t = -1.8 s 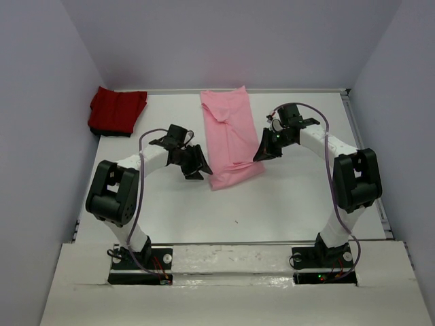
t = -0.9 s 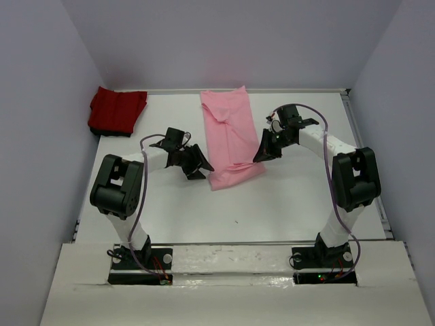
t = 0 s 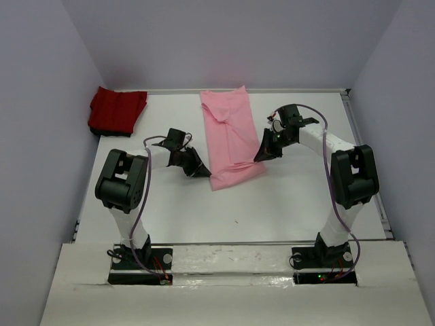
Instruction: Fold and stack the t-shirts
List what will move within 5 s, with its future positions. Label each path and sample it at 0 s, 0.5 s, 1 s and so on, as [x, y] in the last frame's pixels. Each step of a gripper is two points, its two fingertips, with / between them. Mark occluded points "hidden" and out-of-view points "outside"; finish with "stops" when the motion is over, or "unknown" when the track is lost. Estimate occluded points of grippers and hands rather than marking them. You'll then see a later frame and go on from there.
pink t-shirt: [231, 138] [231, 138] [231, 135] [231, 133] [232, 132] [232, 130] [232, 129] [232, 127] stops
robot's left gripper: [211, 175]/[211, 174] [211, 173]/[211, 173] [213, 162]/[213, 162] [210, 157]/[210, 157] [208, 152]/[208, 152] [209, 145]/[209, 145] [209, 141]/[209, 141] [210, 141]/[210, 141] [211, 134]/[211, 134] [205, 136]/[213, 131] [201, 133]/[210, 127]
robot's right gripper: [255, 160]/[255, 160] [255, 161]/[255, 161] [255, 153]/[255, 153] [256, 147]/[256, 147] [256, 142]/[256, 142] [254, 137]/[254, 137] [257, 132]/[257, 132] [254, 131]/[254, 131] [254, 133]/[254, 133] [252, 130]/[257, 133] [250, 127]/[260, 131]

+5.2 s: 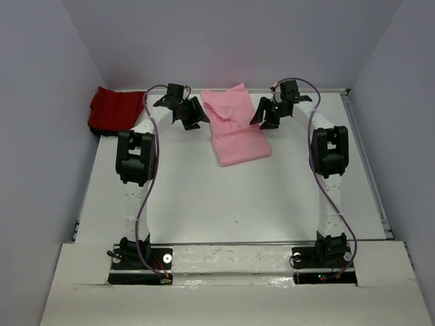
pink t-shirt: [234, 126] [234, 126] [234, 126] [234, 126] [234, 126] [234, 126] [235, 126] [235, 126] [236, 136] [237, 148] [238, 156]
robot's left gripper: [201, 127]/[210, 121] [200, 149]/[208, 142] [204, 156]/[211, 149] [208, 152]/[216, 145] [213, 153]/[221, 146] [220, 150]/[228, 144] [220, 150]/[227, 145] [222, 150]/[223, 149] [221, 152]/[222, 151] [214, 173]/[216, 173] [212, 183]/[214, 182]
robot's right gripper: [251, 124]/[260, 128] [266, 123]/[275, 128] [266, 135]/[275, 140] [264, 137]/[272, 143] [263, 137]/[271, 143] [262, 138]/[269, 143] [263, 142]/[267, 144] [265, 146]/[265, 146] [265, 155]/[265, 155] [268, 173]/[268, 173] [266, 188]/[269, 189]

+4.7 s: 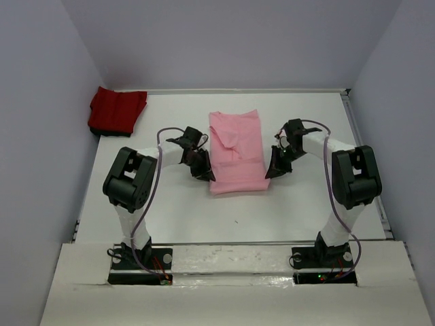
robot's left gripper: [212, 180]/[214, 180] [210, 183]/[216, 181] [202, 181]/[217, 177] [188, 166]/[202, 160] [193, 162]/[205, 157] [202, 161]/[205, 160] [203, 164]/[212, 160] [209, 167]/[215, 164] [206, 168]/[212, 166] [210, 169]/[212, 169] [213, 167]/[213, 167]
robot's right gripper: [268, 179]/[268, 179] [263, 189]/[272, 191] [262, 179]/[271, 181] [258, 174]/[265, 176] [255, 165]/[261, 167] [258, 166]/[261, 167] stops

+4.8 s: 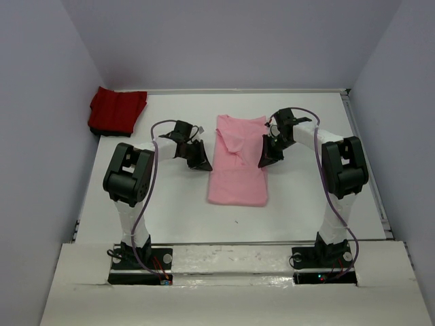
pink t-shirt: [239, 162] [240, 161] [241, 160] [242, 158] [243, 157] [243, 156] [243, 154] [243, 153] stops
robot's left gripper: [212, 169]/[212, 169] [213, 165]/[213, 165] [213, 163]/[213, 163] [216, 156]/[218, 155] [216, 162]/[223, 159] [215, 162]/[223, 160] [215, 161]/[222, 159] [210, 164]/[219, 161] [184, 150]/[199, 144] [197, 187]/[209, 179] [204, 178]/[216, 169]
robot's right gripper: [259, 167]/[259, 167] [260, 167]/[260, 167] [264, 163]/[264, 163] [266, 165]/[266, 165] [266, 167]/[266, 167] [269, 165]/[269, 165] [268, 160]/[268, 160] [263, 156]/[270, 157] [273, 147]/[286, 150] [274, 168]/[287, 177] [276, 163]/[285, 171]

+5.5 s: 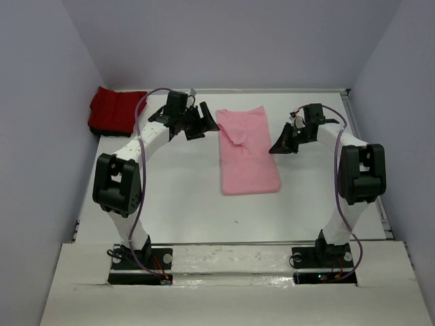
robot's left gripper: [205, 135]/[219, 129] [207, 140]/[221, 135] [219, 139]/[233, 135] [225, 142]/[234, 139] [228, 139]/[234, 137] [228, 142]/[236, 139] [231, 139]/[236, 137] [234, 140]/[236, 139] [237, 141]/[237, 141] [232, 139]/[232, 139] [222, 139]/[232, 136]
robot's right gripper: [269, 152]/[269, 152] [259, 163]/[259, 163] [258, 164]/[258, 164] [257, 163]/[257, 163] stops

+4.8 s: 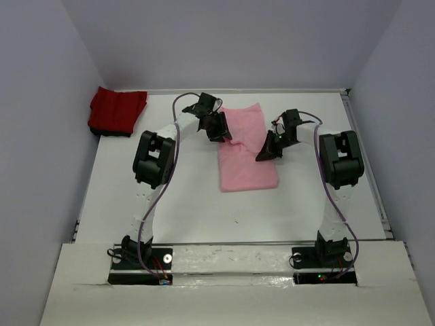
robot's left gripper: [225, 141]/[232, 139] [218, 142]/[227, 138] [218, 134]/[226, 128] [221, 127]/[228, 121] [221, 125]/[228, 119] [220, 129]/[228, 123] [223, 127]/[230, 122] [231, 130]/[239, 125] [229, 136]/[237, 131] [226, 140]/[235, 137] [220, 144]/[229, 140]

